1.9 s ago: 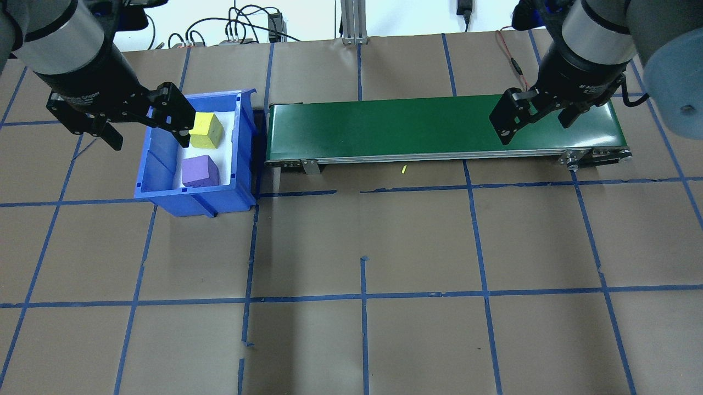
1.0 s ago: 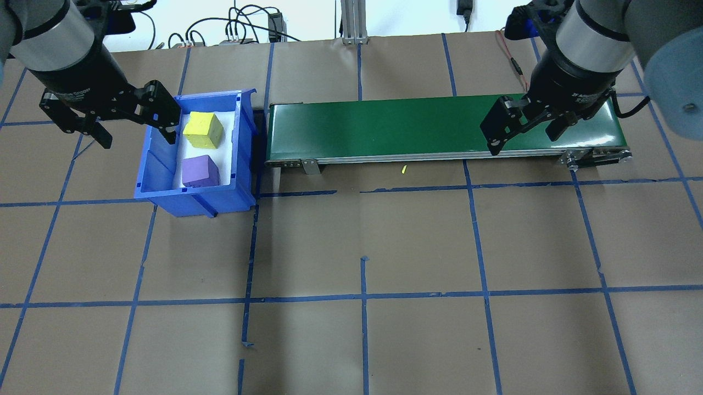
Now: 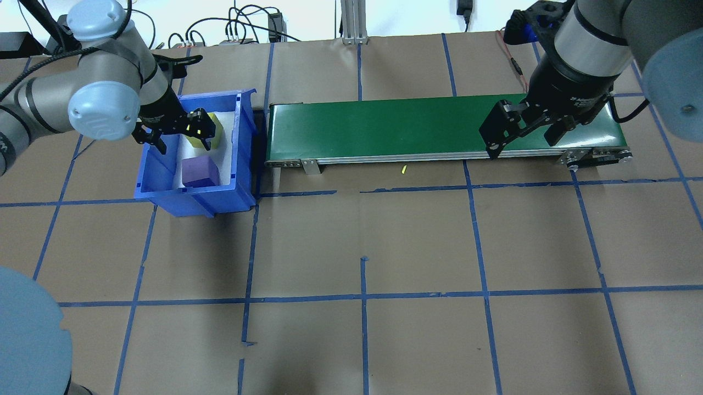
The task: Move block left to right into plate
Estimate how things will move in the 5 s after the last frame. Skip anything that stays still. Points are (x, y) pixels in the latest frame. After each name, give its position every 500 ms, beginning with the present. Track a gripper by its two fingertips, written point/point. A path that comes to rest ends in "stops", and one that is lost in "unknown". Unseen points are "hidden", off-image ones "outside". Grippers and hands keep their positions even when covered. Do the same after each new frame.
purple block: (200, 172) (200, 172) (191, 152) (182, 130) (252, 99) (287, 117) (304, 123) (318, 123) (332, 123) (345, 122) (361, 121)
robot's left gripper: (166, 151)/(207, 147) (197, 174)/(206, 173) (191, 160)/(199, 159) (188, 107)/(197, 106) (258, 96)/(266, 96) (278, 116)/(311, 118) (272, 110)/(311, 113) (209, 95)/(252, 96) (182, 106)/(222, 109) (182, 120)/(218, 123) (201, 135)/(207, 135)
robot's right gripper: (492, 153)/(546, 142) (492, 154)/(546, 142) (491, 154)/(546, 142) (491, 154)/(546, 142) (492, 154)/(546, 142) (493, 158)/(545, 146) (477, 126)/(522, 118) (447, 98)/(487, 99) (434, 85)/(471, 96) (428, 94)/(464, 113) (420, 104)/(455, 124)

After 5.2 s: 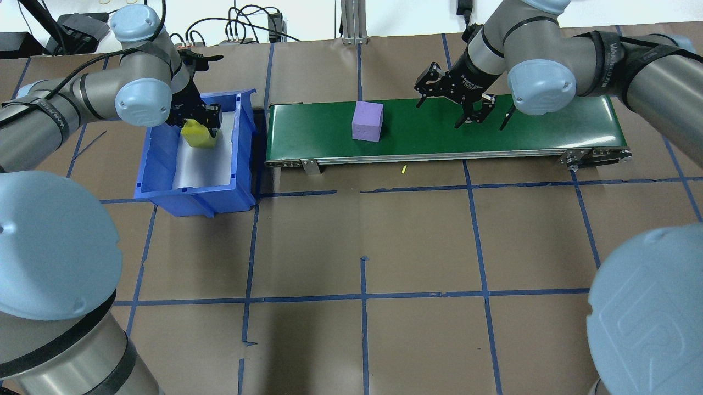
purple block: (368, 121) (383, 121) (398, 120) (413, 119) (428, 119) (439, 119) (487, 111) (559, 105) (662, 121) hidden hidden
yellow block: (199, 131) (196, 114) (245, 99) (279, 109) (290, 119) (301, 123) (315, 123) (330, 122) (345, 121) (360, 120) (375, 120)
robot's left gripper: (201, 134)/(207, 135) (196, 117)/(203, 117) (248, 100)/(256, 99) (278, 111)/(296, 111) (274, 117)/(312, 118) (263, 109)/(303, 111) (208, 98)/(257, 103) (140, 121)/(200, 122) (131, 131)/(193, 135) (120, 134)/(182, 136) (127, 133)/(188, 134)
robot's right gripper: (419, 106)/(455, 125) (418, 110)/(454, 129) (418, 109)/(453, 128) (418, 109)/(453, 128) (418, 109)/(453, 128) (427, 121)/(440, 127) (455, 118)/(468, 118) (548, 111)/(561, 106) outside outside outside

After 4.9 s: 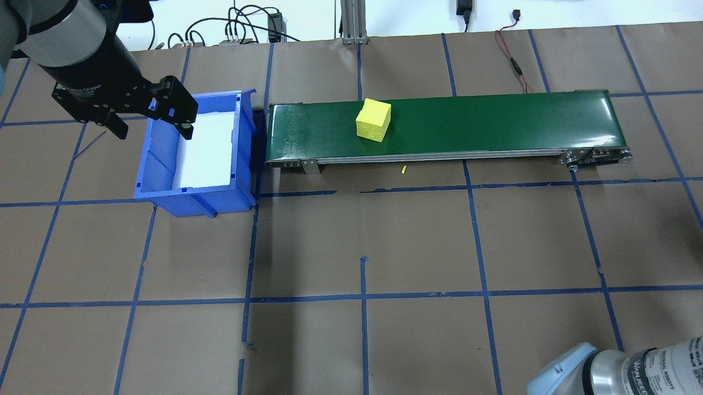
yellow block: (373, 120) (389, 120) (404, 118) (419, 117) (435, 117) (450, 116) (462, 117) (472, 117) (519, 117) (618, 143) (689, 183)
robot's left gripper: (127, 134)/(188, 134) (126, 131)/(187, 132) (114, 132)/(177, 134) (107, 135)/(170, 138) (106, 135)/(169, 138) (115, 139)/(177, 142) stops
robot's right gripper: outside outside (689, 174)/outside (562, 116)/(605, 112) (487, 91)/(529, 104) (448, 89)/(485, 109) (440, 104)/(476, 121) (458, 121)/(469, 125) (512, 116)/(523, 115) (651, 161)/(663, 158) outside

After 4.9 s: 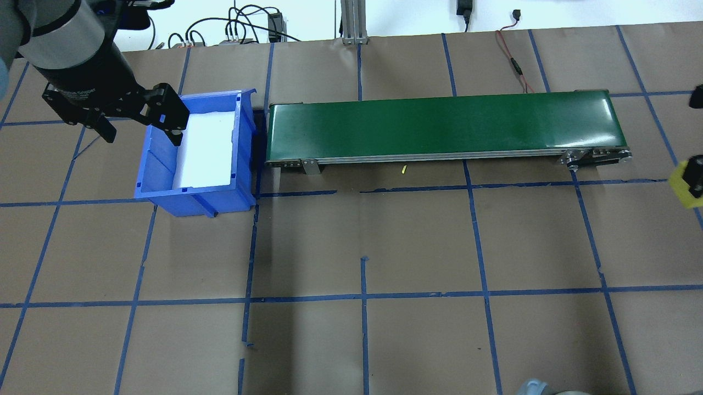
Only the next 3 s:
robot's right gripper: outside outside outside outside outside (677, 174)/outside (558, 152)/(623, 141)

